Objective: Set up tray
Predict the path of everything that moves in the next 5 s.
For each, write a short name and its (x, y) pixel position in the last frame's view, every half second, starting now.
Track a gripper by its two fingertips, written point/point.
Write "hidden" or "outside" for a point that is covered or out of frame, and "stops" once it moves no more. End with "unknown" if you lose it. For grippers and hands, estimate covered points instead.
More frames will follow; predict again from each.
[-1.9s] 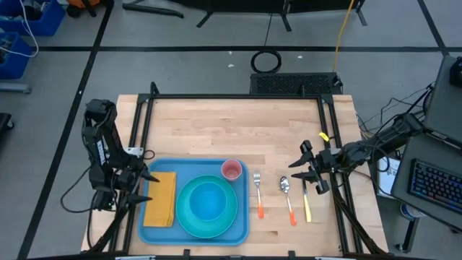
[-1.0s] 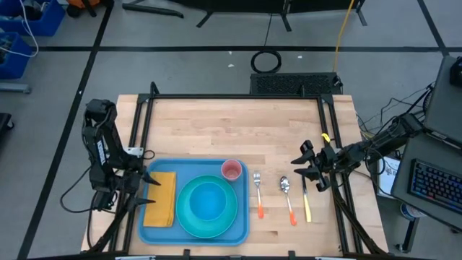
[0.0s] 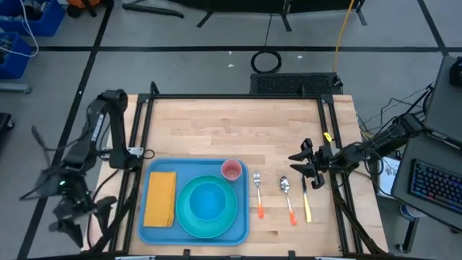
robot's left gripper: (106, 239)/(83, 251) (102, 240)/(83, 242) (117, 233)/(97, 236) (123, 231)/(104, 233) stops
robot's right gripper: (290, 164)/(288, 158) (290, 164)/(288, 157) (289, 164)/(288, 157) (290, 164)/(288, 157) (290, 164)/(288, 157) (280, 169)/(279, 163) (262, 173)/(264, 167) (272, 177)/(275, 173) (301, 186)/(305, 184) (305, 200)/(313, 197) (304, 202)/(312, 200)

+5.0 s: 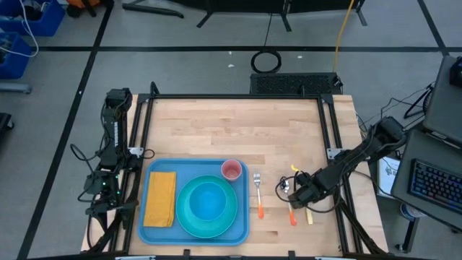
yellow-handled knife: (307, 200) (305, 200) (301, 201) (301, 198) (300, 197) (300, 197) (300, 197) (298, 198) (291, 195) (280, 191) (266, 188)
robot's right gripper: (304, 202)/(312, 200) (306, 202)/(311, 201) (302, 202)/(303, 201) (305, 197)/(308, 196) (300, 201)/(302, 200) (298, 203)/(303, 201) (297, 203)/(303, 200) (298, 199)/(301, 197) (295, 196)/(296, 196) (288, 193)/(289, 193) (268, 194)/(268, 193)

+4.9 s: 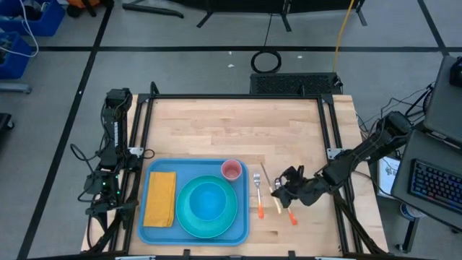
yellow-handled knife: (271, 188) (248, 188) (226, 188) (204, 187) (183, 185) (165, 182) (163, 183) (164, 184) stops
robot's right gripper: (271, 194)/(272, 193) (252, 195)/(252, 194) (232, 194)/(231, 193) (202, 191)/(202, 190) (178, 185)/(178, 184) (163, 184)/(164, 184) (163, 180)/(163, 179) (164, 187)/(165, 186) stops

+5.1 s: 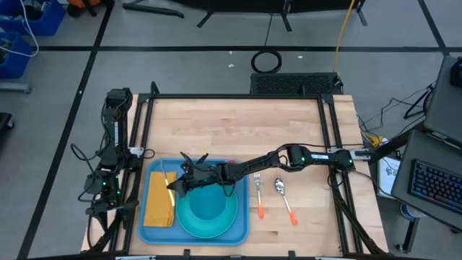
yellow-handled knife: (167, 183) (168, 184) (168, 185) (167, 188) (163, 192) stops
robot's left gripper: (123, 231)/(105, 233) (123, 231)/(105, 233) (123, 231)/(105, 233) (123, 231)/(105, 233) (123, 231)/(105, 233) (123, 231)/(105, 233) (122, 231)/(104, 233) (127, 229)/(107, 234) (124, 230)/(104, 234) (122, 231)/(102, 234) (128, 228)/(116, 231)
robot's right gripper: (167, 186)/(168, 185) (168, 188)/(169, 187) (168, 188)/(169, 187) (167, 189)/(169, 187) (167, 189)/(169, 187) (166, 201)/(166, 198) (174, 217)/(171, 215) (193, 235)/(188, 233) (213, 247)/(207, 247) stops

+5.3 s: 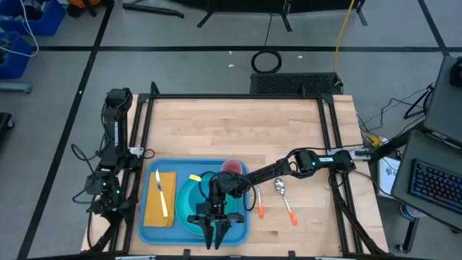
robot's left gripper: (127, 229)/(115, 231) (118, 234)/(105, 234) (129, 229)/(115, 233) (120, 233)/(102, 235) (123, 231)/(102, 235) (122, 231)/(100, 235) (121, 232)/(104, 234) (113, 234)/(104, 236) (105, 232)/(95, 235) (130, 209)/(124, 218) (135, 209)/(131, 217)
robot's right gripper: (216, 249)/(210, 249) (217, 251)/(211, 251) (219, 252)/(212, 252) (225, 252)/(217, 253) (226, 240)/(218, 240) (227, 219)/(219, 218) (214, 206)/(207, 204) (211, 213)/(205, 209) (212, 216)/(206, 212) (212, 217)/(206, 214) (217, 230)/(211, 227)

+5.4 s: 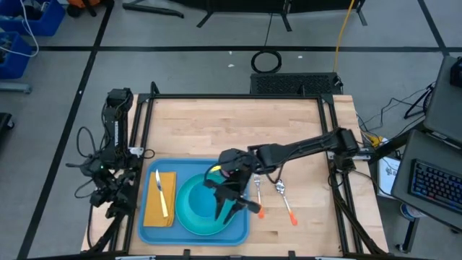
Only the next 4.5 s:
robot's left gripper: (134, 209)/(132, 217) (145, 181)/(139, 192) (143, 176)/(138, 187) (149, 170)/(145, 180) (143, 168)/(142, 172) (155, 186)/(155, 186) (169, 202)/(169, 202) (177, 210)/(177, 210) (162, 182)/(162, 182) (150, 188)/(151, 189)
robot's right gripper: (223, 225)/(216, 221) (241, 210)/(235, 204) (254, 188)/(250, 181) (251, 169)/(247, 162) (249, 157)/(247, 151) (248, 155)/(246, 149) (248, 156)/(245, 149) (250, 163)/(246, 157) (250, 165)/(247, 158) (251, 168)/(247, 162)

